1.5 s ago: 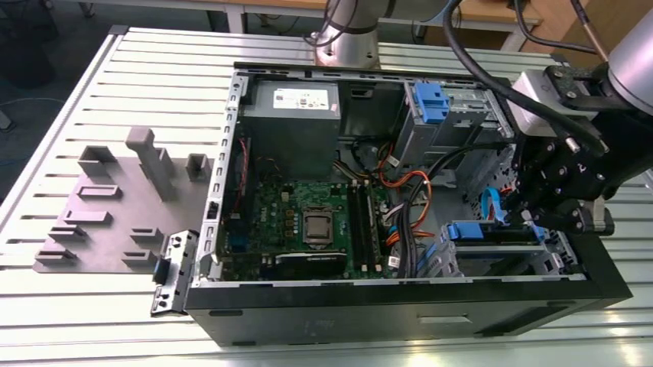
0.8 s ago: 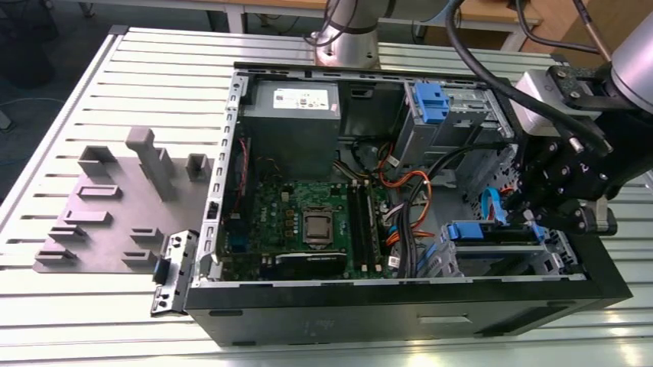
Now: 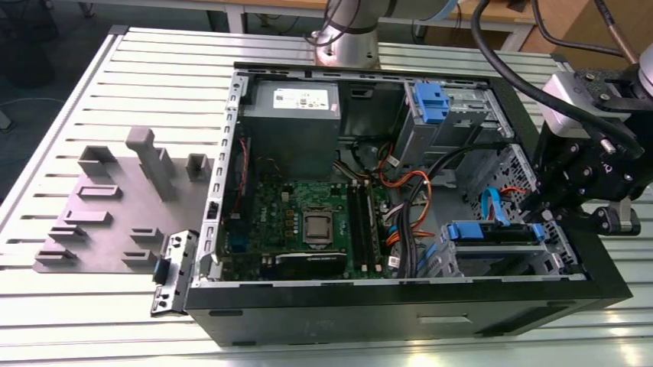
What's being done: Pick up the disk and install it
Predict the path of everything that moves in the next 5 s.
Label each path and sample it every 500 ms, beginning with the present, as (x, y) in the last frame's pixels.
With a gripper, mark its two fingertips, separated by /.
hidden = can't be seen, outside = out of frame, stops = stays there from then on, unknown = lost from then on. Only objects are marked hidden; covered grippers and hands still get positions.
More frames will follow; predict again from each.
gripper: (529, 208)/(533, 219) (532, 208)/(537, 219) (532, 208)/(537, 219) (530, 204)/(535, 215) (528, 199)/(532, 210) (526, 196)/(530, 206) (526, 195)/(530, 206) (526, 195)/(530, 206) (526, 195)/(530, 205) (528, 192)/(533, 202) (526, 188)/(531, 198)

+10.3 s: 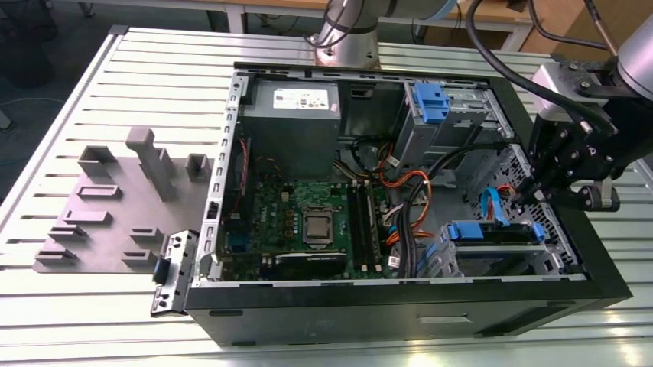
gripper: (528, 194)/(530, 199) (524, 196)/(526, 201) (525, 200)/(527, 205) (526, 204)/(529, 209) (526, 204)/(528, 209) (526, 204)/(528, 209) (527, 206)/(529, 212) (527, 208)/(529, 213) (528, 211)/(530, 216) (529, 214)/(531, 219) (530, 216)/(532, 222)

